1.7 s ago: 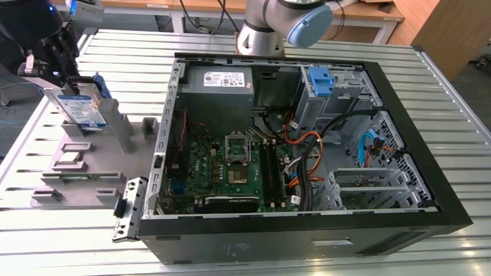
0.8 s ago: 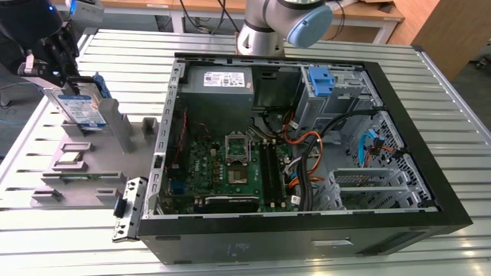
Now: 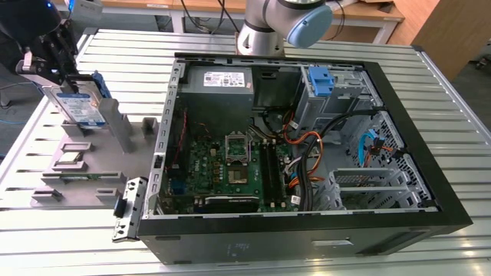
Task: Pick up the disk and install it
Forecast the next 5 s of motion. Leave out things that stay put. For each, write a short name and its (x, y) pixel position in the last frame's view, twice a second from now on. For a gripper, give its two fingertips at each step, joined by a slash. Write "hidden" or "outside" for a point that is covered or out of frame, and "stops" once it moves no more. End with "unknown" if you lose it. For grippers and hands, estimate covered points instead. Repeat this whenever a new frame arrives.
hard disk in blue caddy: (84, 103) (84, 103) (84, 103) (82, 100) (80, 96) (78, 92) (76, 89) (76, 88) stops
gripper: (76, 82)/(71, 92) (76, 82)/(71, 92) (76, 82)/(71, 91) (74, 78)/(69, 88) (71, 73)/(65, 83) (67, 68)/(62, 78) (66, 65)/(61, 75) (66, 65)/(60, 75) (65, 63)/(59, 73) stops

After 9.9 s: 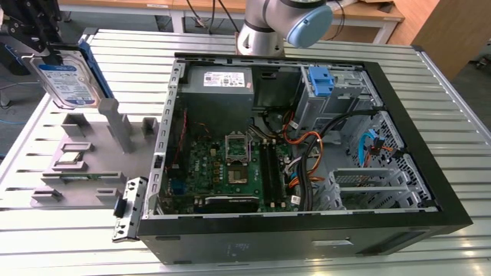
gripper: (60, 53)/(55, 63) (60, 52)/(54, 63) (60, 52)/(54, 62) (59, 50)/(54, 61) (59, 49)/(53, 60) (59, 49)/(53, 59) (58, 48)/(52, 58) (57, 47)/(52, 57) stops

